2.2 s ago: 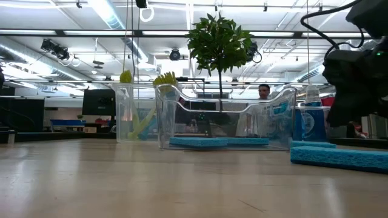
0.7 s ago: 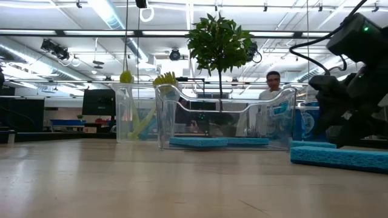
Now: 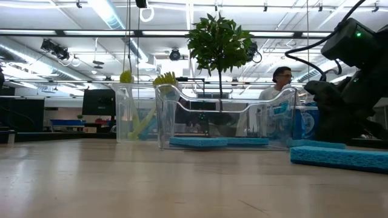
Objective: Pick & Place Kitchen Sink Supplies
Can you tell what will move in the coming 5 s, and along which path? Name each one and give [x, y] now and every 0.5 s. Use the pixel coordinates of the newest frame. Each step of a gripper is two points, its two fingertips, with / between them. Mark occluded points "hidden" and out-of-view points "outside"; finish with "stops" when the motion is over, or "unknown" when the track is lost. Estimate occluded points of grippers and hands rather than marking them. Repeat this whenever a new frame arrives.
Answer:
blue sponge: [316, 145] [324, 138] [337, 123] [322, 80] [285, 52] [254, 46] [237, 65] [220, 84] [199, 112] [190, 125] [190, 125]
robot's right gripper: [314, 146]/[322, 151] [317, 147]/[317, 147] [327, 132]/[327, 132] [313, 94]/[313, 94] [277, 47]/[277, 47] [244, 51]/[244, 51] [232, 74]/[232, 74] [219, 79]/[220, 79] [212, 69]/[215, 74] [208, 63]/[216, 76] [207, 62]/[215, 75]

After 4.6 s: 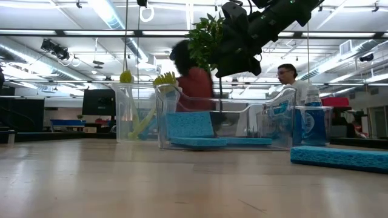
robot's right gripper: [207, 63]/[216, 76] [207, 62]/[215, 75] [208, 59]/[213, 71] [209, 58]/[213, 70] [217, 67]/[220, 78] [257, 34]/[250, 62] [320, 68]/[307, 90] [339, 105]/[331, 123] [339, 128]/[331, 142] [318, 127]/[301, 134] [316, 136]/[302, 144]

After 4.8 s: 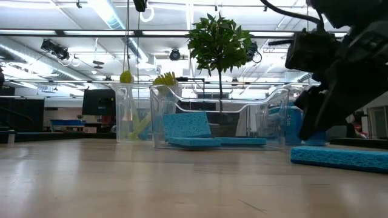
blue sponge: [341, 159] [341, 159] [342, 159] [338, 159] [333, 146] [287, 71] [221, 24] [202, 47] [230, 97] [243, 130] [243, 139]
robot's right gripper: [314, 131]/[299, 139] [317, 140]/[302, 148] [309, 141]/[295, 151] [310, 151]/[301, 157] [301, 147]/[301, 147] [261, 85]/[261, 85] [209, 20]/[209, 20] [207, 45]/[207, 45] [223, 68]/[224, 69] [220, 62]/[223, 68] [224, 38]/[224, 38]

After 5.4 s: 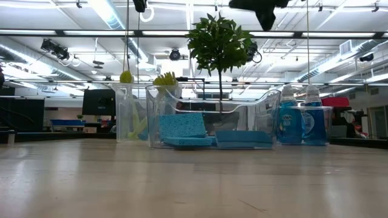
robot's right gripper: [229, 7]/[229, 8] outside [252, 12]/[252, 12] [268, 47]/[268, 47] [276, 69]/[276, 69] [289, 76]/[288, 76] [297, 78]/[296, 79] [299, 81]/[299, 81] [300, 68]/[299, 68] [304, 57]/[303, 58] [306, 56]/[305, 56]

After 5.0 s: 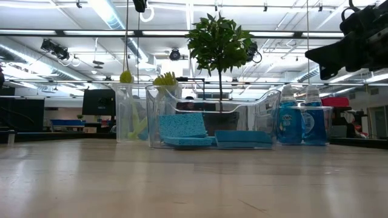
robot's left gripper: outside outside outside outside outside outside outside outside outside [95, 9]/[94, 8] [99, 28]/[98, 27]

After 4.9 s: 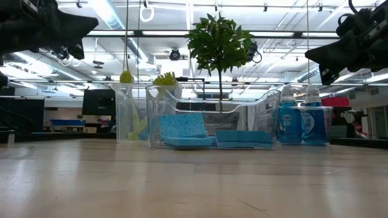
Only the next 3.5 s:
robot's left gripper: [98, 23]/[97, 22] [99, 46]/[99, 46] [98, 52]/[97, 52] [98, 49]/[98, 48] stops

